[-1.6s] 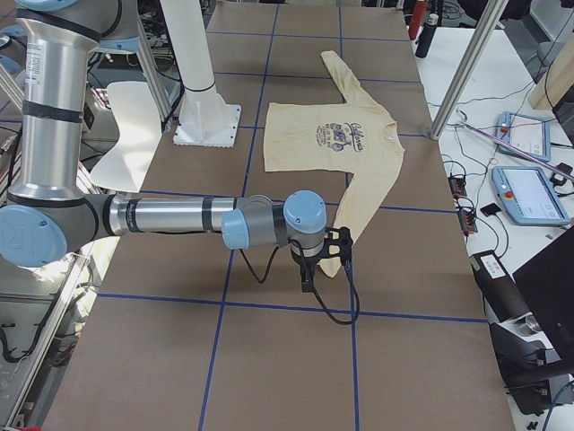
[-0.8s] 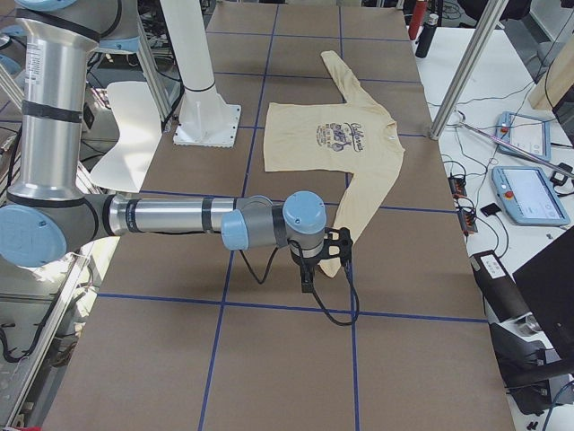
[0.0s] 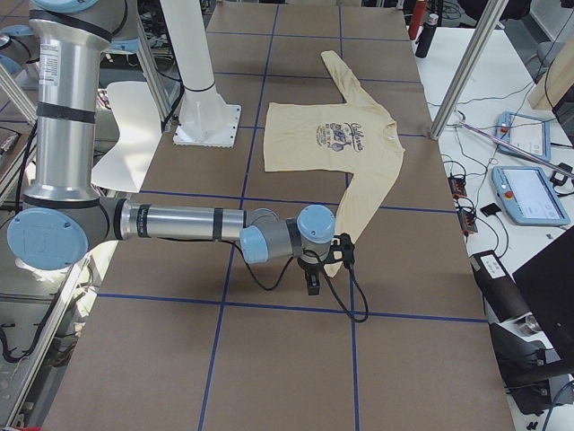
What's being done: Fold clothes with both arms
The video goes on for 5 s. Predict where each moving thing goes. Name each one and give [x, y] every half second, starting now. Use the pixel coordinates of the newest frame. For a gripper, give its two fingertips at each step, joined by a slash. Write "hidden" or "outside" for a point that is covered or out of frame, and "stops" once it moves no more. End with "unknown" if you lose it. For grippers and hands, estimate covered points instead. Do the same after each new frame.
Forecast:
robot's right gripper: [309, 260]/[312, 288] [330, 249]/[329, 275] [333, 247]/[331, 272] [331, 254]/[328, 278] [334, 256]/[331, 281] [338, 259]/[333, 283] [336, 263]/[332, 283] [335, 265]/[331, 283] [333, 272]/[332, 275] [340, 254]/[340, 255] [357, 187]/[357, 188]

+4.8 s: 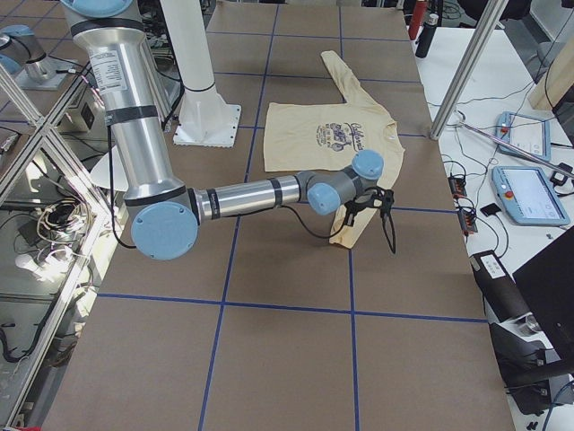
cream long-sleeve shirt: [342, 145] [340, 141] [337, 137] [335, 133] stops
robot's left gripper: outside outside outside outside outside outside [332, 3]/[327, 9] [345, 25]/[341, 32] [341, 37]/[336, 43] [335, 42]/[330, 48] [336, 46]/[331, 52]
robot's right gripper: [348, 221]/[348, 222] [362, 155]/[362, 156] [367, 101]/[367, 102] [360, 79]/[360, 79] [357, 76]/[356, 76] [369, 71]/[366, 77] [379, 64]/[371, 78] [372, 93]/[363, 109] [370, 126]/[358, 145] [367, 137]/[356, 157] [366, 135]/[355, 155]

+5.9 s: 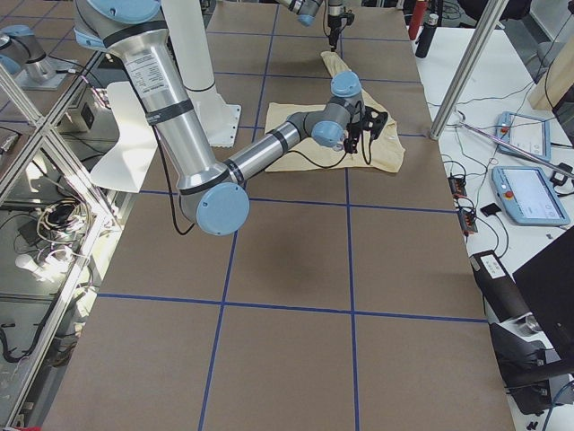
robot's left gripper: [335, 51]/[333, 53] [334, 52]/[332, 54] [332, 54]/[331, 55] [332, 55]/[332, 55] [339, 62]/[339, 63] [350, 88]/[350, 88] [367, 115]/[367, 115] [366, 128]/[366, 128] [364, 132]/[368, 132] [363, 128]/[370, 128] [348, 114]/[353, 114]
robot's right gripper: [366, 132]/[355, 152] [366, 132]/[355, 152] [366, 132]/[355, 152] [366, 133]/[355, 154] [366, 159]/[357, 181] [365, 201]/[358, 225] [364, 215]/[356, 239] [364, 218]/[357, 241] [364, 218]/[357, 242] [355, 200]/[347, 222] [326, 165]/[314, 184]

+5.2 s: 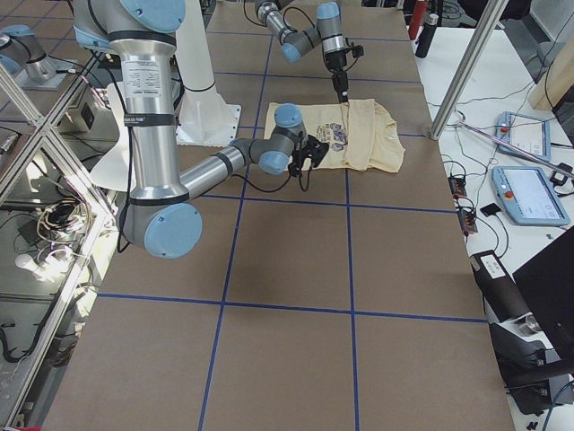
robot's left gripper: [342, 103]/[346, 104] [334, 73]/[334, 74] stops
robot's right gripper: [314, 157]/[301, 176] [282, 151]/[268, 166] [273, 160]/[259, 174] [273, 160]/[259, 174] [272, 161]/[259, 174] [272, 162]/[259, 175] [271, 164]/[261, 174] [267, 168]/[267, 168] [267, 167]/[267, 167] [268, 167]/[266, 169] [271, 164]/[262, 174]

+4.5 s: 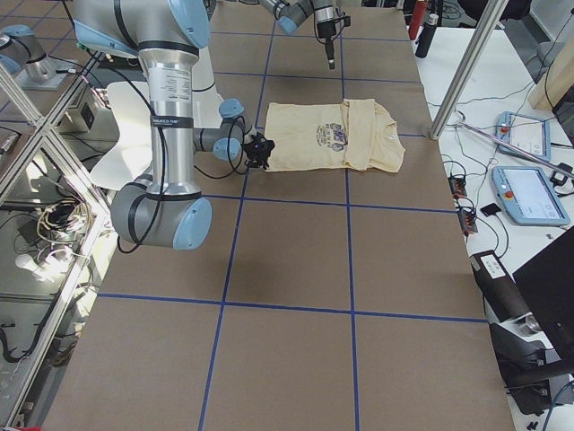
robot's left gripper: [333, 69]/[333, 70] [333, 69]/[333, 71] [333, 70]/[333, 71] [333, 70]/[333, 72] [324, 74]/[326, 75] [295, 88]/[298, 90] [267, 99]/[270, 104] [266, 102]/[269, 107] [266, 104]/[269, 107] [267, 105]/[268, 108] [267, 108]/[267, 108]
robot's right gripper: [268, 167]/[266, 169] [271, 164]/[262, 174] [270, 166]/[263, 173] [267, 169]/[267, 169] [263, 166]/[263, 166] [257, 167]/[257, 168] stops

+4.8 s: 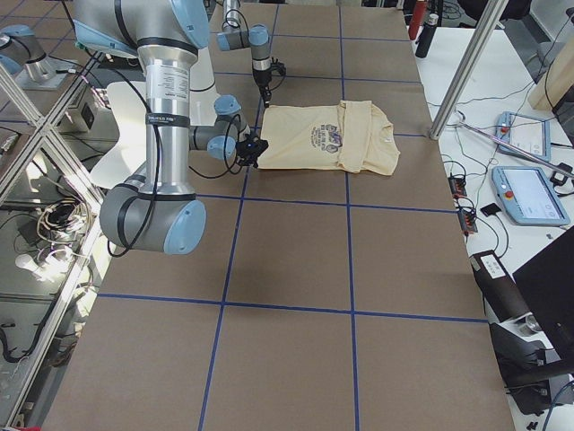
cream long-sleeve shirt: [327, 138] [326, 137] [321, 135] [310, 133] [316, 134] [328, 135] [333, 136] [336, 137] stops
robot's left gripper: [267, 107]/[268, 109] [267, 105]/[267, 105] [263, 93]/[263, 93] [259, 80]/[259, 80] [272, 79]/[272, 79] [313, 84]/[314, 84] [337, 78]/[337, 78] [350, 89]/[350, 89] [361, 99]/[361, 99] stops
robot's right gripper: [256, 167]/[256, 167] [256, 166]/[256, 166] [248, 156]/[248, 156] [236, 146]/[236, 146] [248, 147]/[247, 147] [298, 145]/[298, 145] [336, 146]/[336, 146] [354, 157]/[354, 157] [361, 169]/[361, 169] [363, 174]/[363, 174] [364, 174]/[364, 174]

